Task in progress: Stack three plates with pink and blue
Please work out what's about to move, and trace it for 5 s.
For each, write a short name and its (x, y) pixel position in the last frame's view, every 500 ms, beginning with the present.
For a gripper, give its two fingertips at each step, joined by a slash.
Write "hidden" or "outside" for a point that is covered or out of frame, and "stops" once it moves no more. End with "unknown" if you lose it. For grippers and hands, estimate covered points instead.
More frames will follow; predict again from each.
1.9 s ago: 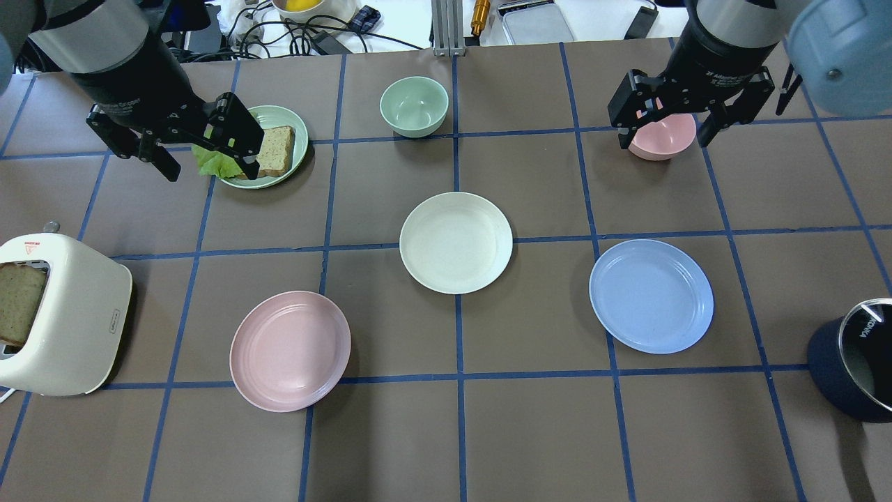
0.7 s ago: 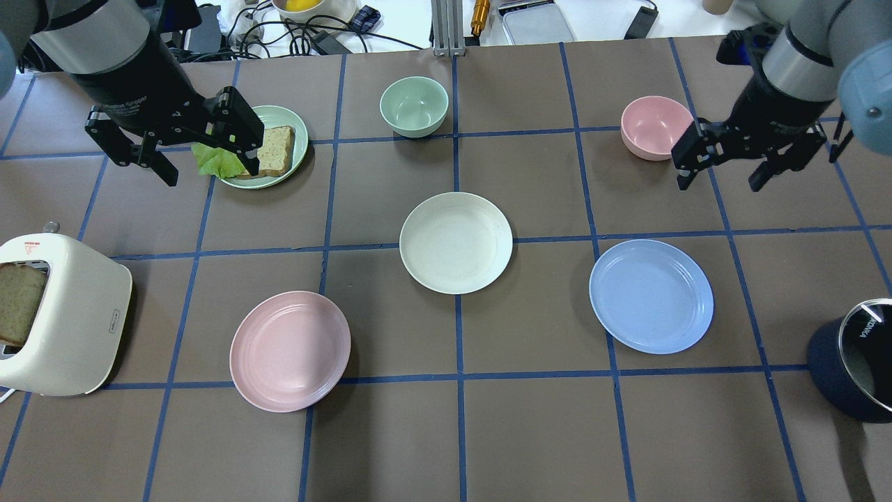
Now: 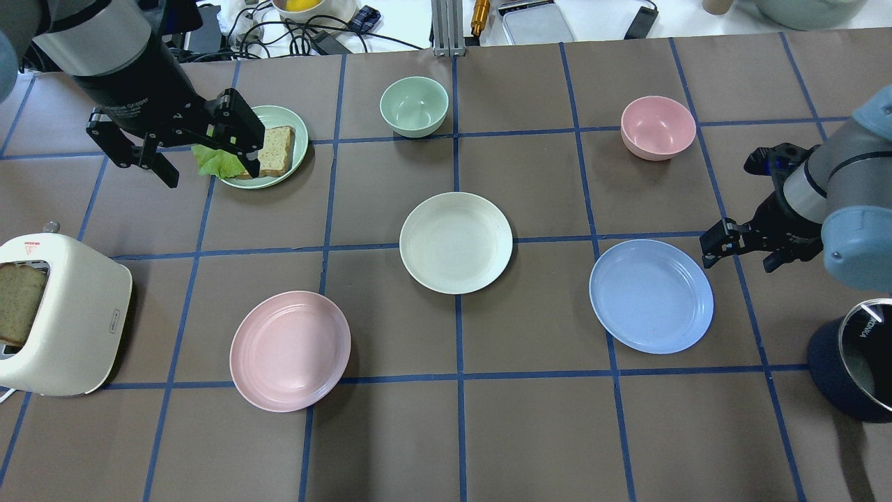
pink plate: (290, 351) (290, 351) (290, 351) (290, 351) (290, 351) (286, 348) (285, 301) (320, 239) (385, 208) (429, 225) (450, 236)
blue plate: (651, 296) (651, 296) (651, 296) (651, 296) (651, 296) (651, 296) (651, 296) (650, 292) (651, 280) (661, 255) (668, 241)
robot's left gripper: (180, 182)/(254, 172) (187, 194)/(260, 186) (240, 241)/(305, 237) (304, 322)/(358, 325) (323, 345)/(363, 348) (342, 350)/(351, 351) (340, 307)/(343, 307) (371, 229)/(374, 229) (452, 188)/(454, 188) (492, 211)/(495, 210) (501, 227)/(504, 227)
robot's right gripper: (708, 260)/(764, 266) (702, 267)/(757, 272) (701, 266)/(755, 271) (701, 265)/(755, 270) (698, 266)/(751, 272) (690, 272)/(740, 278) (684, 282)/(729, 288) (699, 290)/(706, 291) (707, 278)/(710, 278) (723, 247)/(725, 248) (728, 240)/(731, 240)

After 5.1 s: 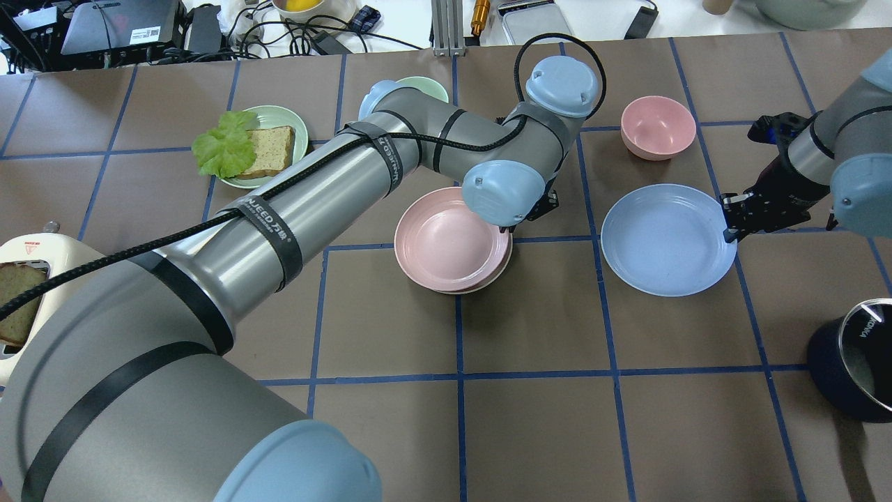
blue plate: (669, 240) (660, 230) (605, 216) (523, 218) (452, 221) (453, 229) (455, 236) stops
robot's left gripper: (501, 227)/(505, 227) (473, 198)/(515, 196) (396, 157)/(454, 149) (325, 158)/(390, 145) (286, 163)/(356, 150) (276, 179)/(346, 166) (273, 180)/(343, 168) (272, 180)/(342, 167) (271, 178)/(342, 165) (269, 178)/(340, 165) (262, 175)/(333, 163)
robot's right gripper: (729, 238)/(732, 238) (729, 230)/(731, 231) (665, 221)/(668, 222) (553, 222)/(556, 223) (509, 232)/(511, 233) (506, 237)/(508, 238) (514, 217)/(530, 223) (553, 160)/(605, 168) (606, 124)/(669, 126) (619, 114)/(689, 115) (616, 116)/(686, 117)

